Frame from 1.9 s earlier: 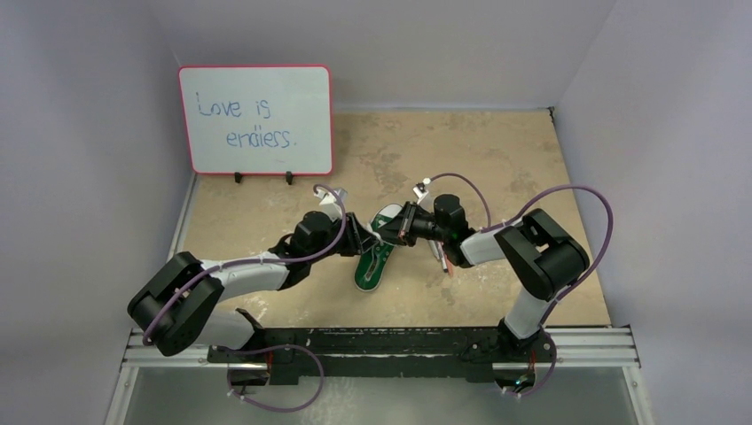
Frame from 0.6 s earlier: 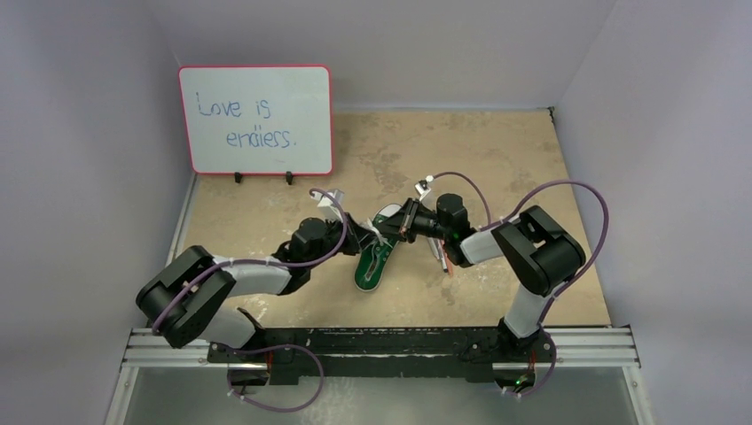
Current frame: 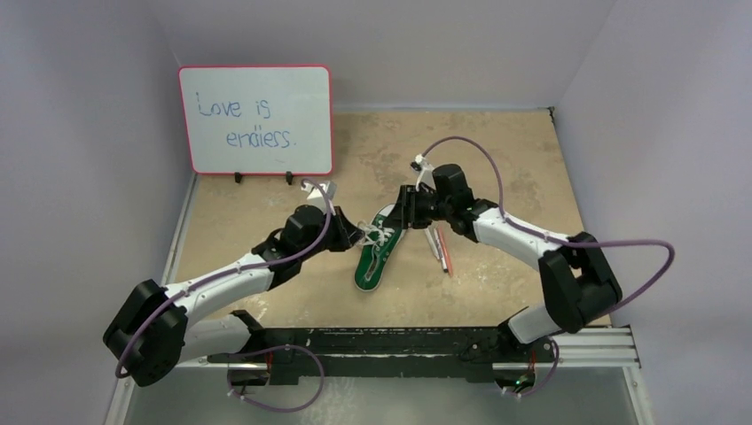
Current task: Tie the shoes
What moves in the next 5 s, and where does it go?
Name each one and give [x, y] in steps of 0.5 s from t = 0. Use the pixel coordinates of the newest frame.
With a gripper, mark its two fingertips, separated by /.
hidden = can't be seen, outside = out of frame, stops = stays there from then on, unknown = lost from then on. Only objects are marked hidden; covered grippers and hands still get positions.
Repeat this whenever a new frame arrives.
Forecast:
white shoelace: [376, 236] [376, 236] [376, 236] [381, 236] [383, 237] [384, 237] [388, 241] [394, 242] [397, 244] [388, 245] [376, 244]
robot's left gripper: [362, 232]/[363, 232] [365, 235]/[366, 235] [368, 236]/[368, 236] [345, 222]/[359, 221] [344, 228]/[358, 229] [351, 222]/[358, 223] [313, 219]/[314, 219] [299, 230]/[300, 229] [295, 240]/[296, 240] [284, 241]/[306, 230] [315, 231]/[340, 230]
robot's right gripper: [382, 225]/[392, 224] [373, 251]/[382, 241] [371, 244]/[371, 244] [401, 256]/[401, 256] [403, 256]/[403, 256] [405, 257]/[405, 257] [441, 266]/[441, 266] [493, 258]/[493, 258] [502, 268]/[502, 268] [468, 237]/[491, 250] [398, 260]/[416, 250]

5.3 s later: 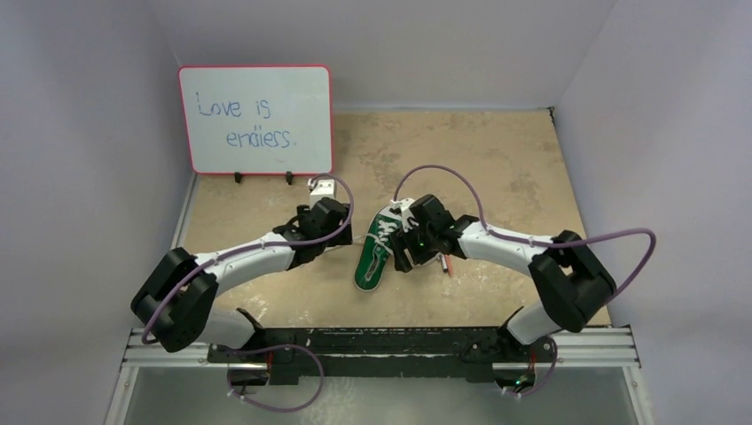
robot's left gripper: [318, 230]/[346, 230] [316, 232]/[347, 230] [319, 222]/[352, 223] [336, 214]/[356, 228] [343, 236]/[355, 252] [350, 238]/[352, 239] [332, 257]/[333, 257] [339, 248]/[340, 248] [350, 229]/[351, 230] [329, 234]/[344, 241] [350, 228]/[360, 242]
robot's right gripper: [396, 267]/[413, 255] [413, 263]/[413, 263] [411, 262]/[411, 262] [408, 261]/[408, 261] [409, 261]/[409, 261] [414, 270]/[414, 270] [426, 268]/[426, 268] [416, 245]/[416, 245] [395, 225]/[395, 225] [407, 232]/[407, 232] [408, 234]/[408, 234]

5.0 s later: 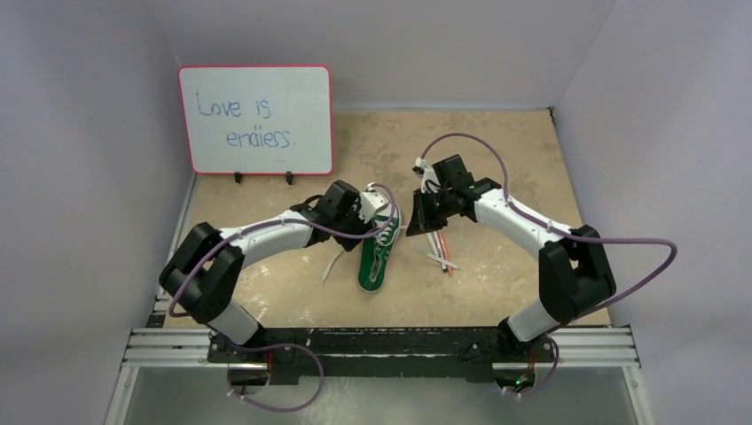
green sneaker: [378, 247] [378, 247] [380, 247] [382, 248] [382, 249] [382, 253] [387, 255] [393, 252] stops
robot's left gripper: [349, 228]/[359, 241] [360, 236]/[360, 237] [359, 223]/[360, 223] [348, 228]/[349, 228] [334, 248]/[335, 248] [342, 242]/[346, 243] [355, 248]/[365, 255] [366, 242]/[375, 248] [370, 241]/[377, 247] [366, 243]/[375, 251] [367, 239]/[368, 240]
robot's right gripper: [408, 233]/[408, 233] [411, 236]/[411, 236] [400, 230]/[400, 230] [395, 209]/[395, 209] [428, 241]/[428, 241] [435, 241]/[435, 241] [433, 237]/[433, 237] stops

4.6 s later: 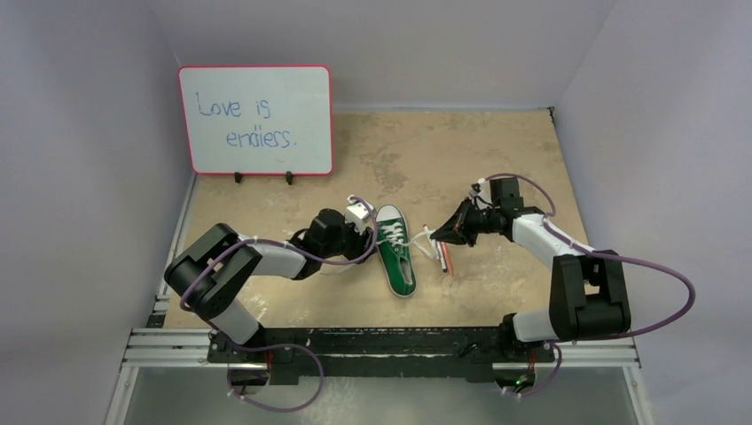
robot's left gripper: [367, 241]/[376, 249] [364, 239]/[364, 240] [351, 247]/[352, 247] [351, 249]/[352, 249] [366, 231]/[367, 231] [370, 234]/[371, 234] [368, 242]/[369, 243] stops
robot's right gripper: [431, 236]/[431, 236] [433, 235]/[433, 235] [436, 238]/[436, 238] [440, 251]/[440, 251] [423, 217]/[423, 217] [393, 202]/[393, 202] [355, 186]/[362, 205] [397, 212]/[415, 212] [396, 233]/[403, 227] [397, 231]/[398, 229] [389, 212]/[389, 212]

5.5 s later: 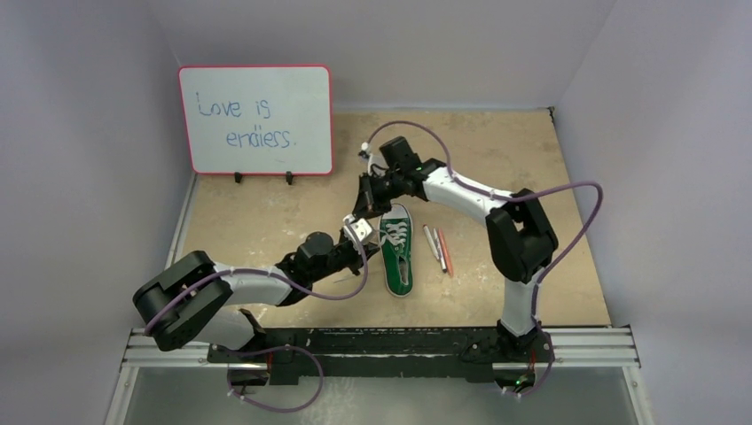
white shoelace: [390, 232] [390, 235] [392, 240] [385, 246] [389, 238] [389, 238] [390, 238] [390, 237] [394, 240] [397, 244] [398, 249]
robot's right gripper: [350, 222]/[350, 222] [354, 225]/[368, 226] [399, 249]/[413, 242] [363, 297]/[370, 282] [331, 286]/[340, 272] [331, 272]/[343, 260] [339, 271]/[340, 271] [338, 274]/[338, 274] [379, 268]/[379, 268] [431, 259]/[431, 259] [441, 269]/[441, 269]

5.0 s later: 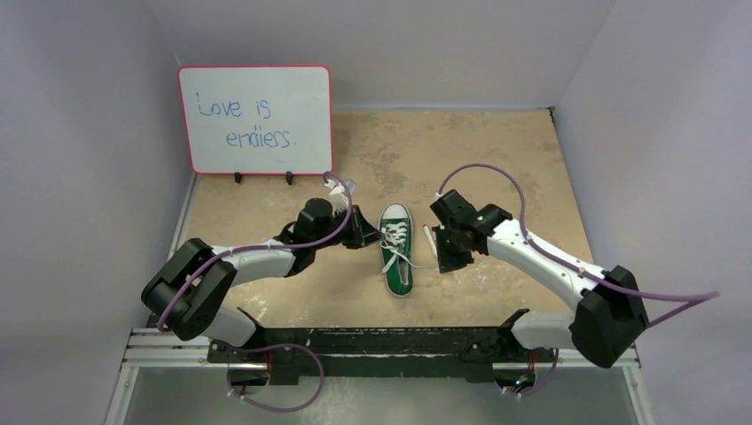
robot's right gripper: [441, 269]/[441, 269] [387, 266]/[387, 266] [390, 249]/[390, 249] [441, 257]/[441, 257] [406, 253]/[417, 239] [400, 255]/[402, 250] [398, 256]/[399, 253] [402, 254]/[402, 254] [399, 254]/[399, 254] [402, 257]/[402, 257] [407, 250]/[407, 250]

